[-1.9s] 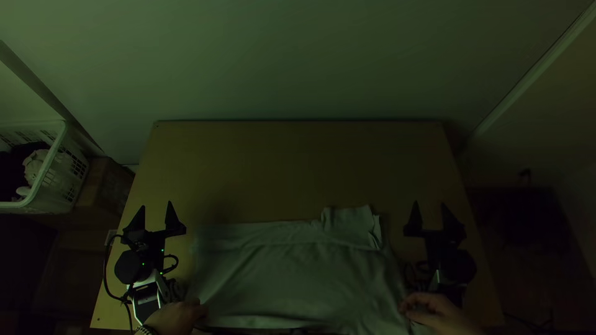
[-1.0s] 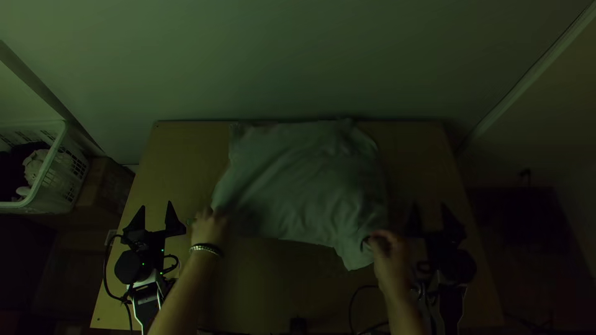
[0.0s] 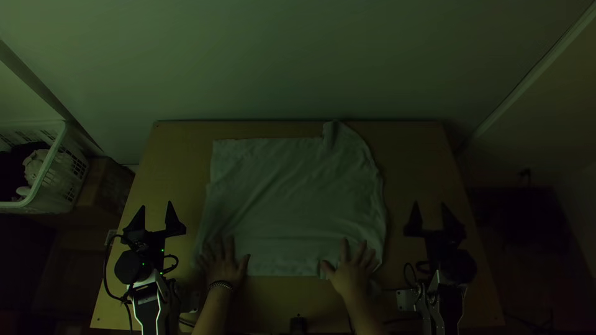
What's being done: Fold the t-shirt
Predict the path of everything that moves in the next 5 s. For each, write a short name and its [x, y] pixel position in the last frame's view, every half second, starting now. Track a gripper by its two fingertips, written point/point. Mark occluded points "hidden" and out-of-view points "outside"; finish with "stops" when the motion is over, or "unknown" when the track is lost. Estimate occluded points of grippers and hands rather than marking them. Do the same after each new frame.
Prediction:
robot's left gripper: [144, 206]/[174, 201] [144, 206]/[174, 201] [144, 206]/[174, 201] [144, 206]/[174, 201] [147, 205]/[176, 201] [149, 206]/[177, 201] [145, 207]/[174, 201] [121, 168]/[154, 162] [132, 123]/[163, 118] [157, 111]/[184, 106] [182, 123]/[206, 119]
robot's right gripper: [413, 200]/[442, 203] [413, 200]/[442, 203] [413, 200]/[442, 203] [413, 200]/[442, 203] [413, 200]/[442, 203] [412, 200]/[439, 202] [438, 185]/[470, 190] [456, 140]/[490, 147] [445, 100]/[477, 106] [419, 88]/[447, 94] [402, 98]/[426, 106]

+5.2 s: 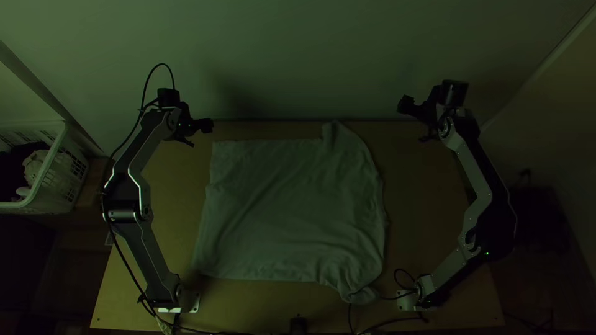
robot's left gripper: [189, 131]/[211, 127] [198, 139]/[220, 136] [200, 141]/[222, 140] [204, 142]/[226, 141] [203, 144]/[224, 144] [199, 146]/[221, 145] [198, 143]/[220, 142] [206, 142]/[210, 141] [205, 134]/[205, 134] [203, 128]/[203, 128] [200, 142]/[200, 142]
robot's right gripper: [398, 100]/[421, 108] [388, 112]/[409, 120] [386, 113]/[408, 121] [382, 115]/[404, 123] [376, 124]/[396, 132] [359, 129]/[380, 135] [351, 138]/[371, 143] [347, 143]/[367, 147] [355, 141]/[375, 146] [359, 130]/[381, 136] [364, 140]/[387, 144]

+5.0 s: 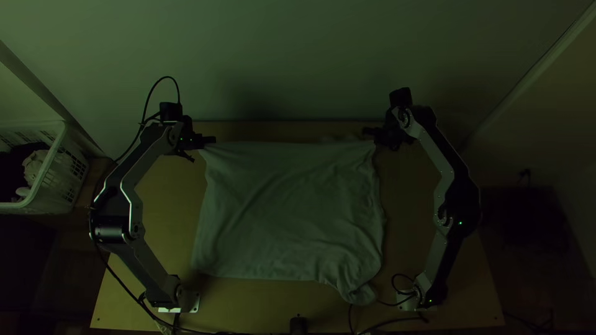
light grey t-shirt: [293, 214] [292, 221] [292, 224] stops
robot's left gripper: [200, 142]/[200, 142] [190, 156]/[210, 155] [201, 171]/[201, 171] [192, 183]/[212, 182] [187, 182]/[210, 179] [179, 187]/[203, 184] [178, 229]/[204, 232] [179, 251]/[204, 256] [181, 252]/[204, 260] [182, 253]/[205, 262] [181, 263]/[202, 275]
robot's right gripper: [364, 140]/[387, 144] [366, 160]/[389, 164] [364, 184]/[388, 186] [363, 198]/[387, 199] [366, 195]/[390, 198] [375, 215]/[402, 218] [372, 238]/[398, 246] [368, 256]/[395, 262] [359, 272]/[385, 275] [353, 275]/[378, 273] [353, 274]/[378, 272]

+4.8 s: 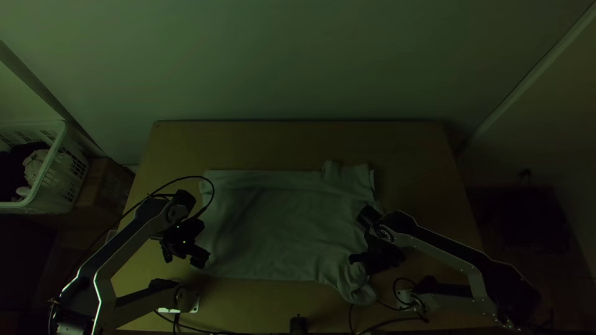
light grey t-shirt: [292, 228] [294, 226] [295, 223] [296, 220] [296, 212] [295, 204] [295, 200] [295, 195] stops
robot's left gripper: [182, 257]/[203, 269] [184, 262]/[204, 275] [188, 253]/[207, 265] [184, 240]/[203, 252] [184, 218]/[204, 230] [188, 197]/[209, 208] [190, 184]/[211, 194] [200, 174]/[219, 182] [195, 170]/[215, 172] [191, 186]/[207, 184] [195, 190]/[208, 186]
robot's right gripper: [353, 274]/[378, 272] [352, 273]/[377, 271] [360, 262]/[385, 262] [365, 251]/[390, 252] [362, 230]/[387, 231] [360, 202]/[384, 206] [360, 177]/[383, 182] [358, 167]/[380, 173] [365, 161]/[387, 167] [378, 146]/[402, 153] [385, 138]/[409, 147]

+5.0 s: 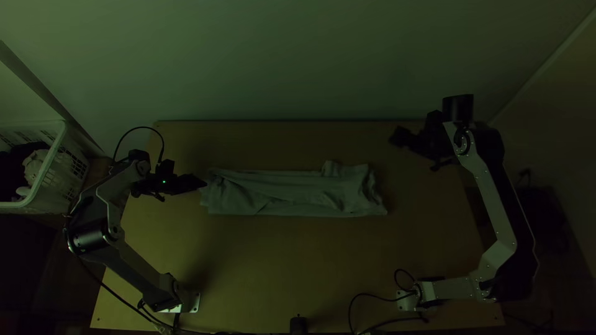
light grey t-shirt: [294, 192] [294, 192] [296, 192] [254, 191] [227, 189] [231, 186] [249, 184] [261, 185] [264, 187] [268, 190] [269, 191]
robot's left gripper: [195, 190]/[208, 186] [223, 189]/[236, 188] [220, 189]/[236, 188] [169, 187]/[189, 184] [137, 184]/[160, 182] [164, 161]/[189, 169] [208, 150]/[232, 164] [248, 161]/[271, 176] [273, 168]/[295, 182] [288, 162]/[310, 178] [246, 138]/[273, 150]
robot's right gripper: [385, 138]/[409, 147] [387, 143]/[411, 152] [386, 154]/[410, 163] [386, 157]/[409, 166] [400, 147]/[423, 157] [405, 149]/[428, 159] [410, 148]/[433, 159] [408, 153]/[430, 164] [405, 157]/[426, 168] [403, 157]/[425, 168] [408, 141]/[432, 147]

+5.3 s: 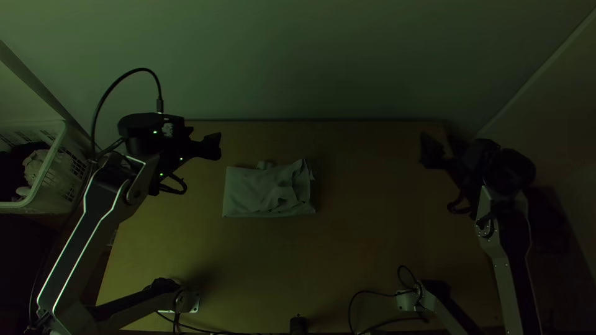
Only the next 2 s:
robot's left gripper: [192, 126]/[224, 133] [124, 155]/[162, 156] [121, 198]/[159, 196] [147, 207]/[178, 204] [150, 209]/[180, 205]
robot's right gripper: [419, 131]/[447, 133] [453, 154]/[491, 153] [442, 190]/[479, 188] [411, 200]/[441, 198] [409, 204]/[437, 205]

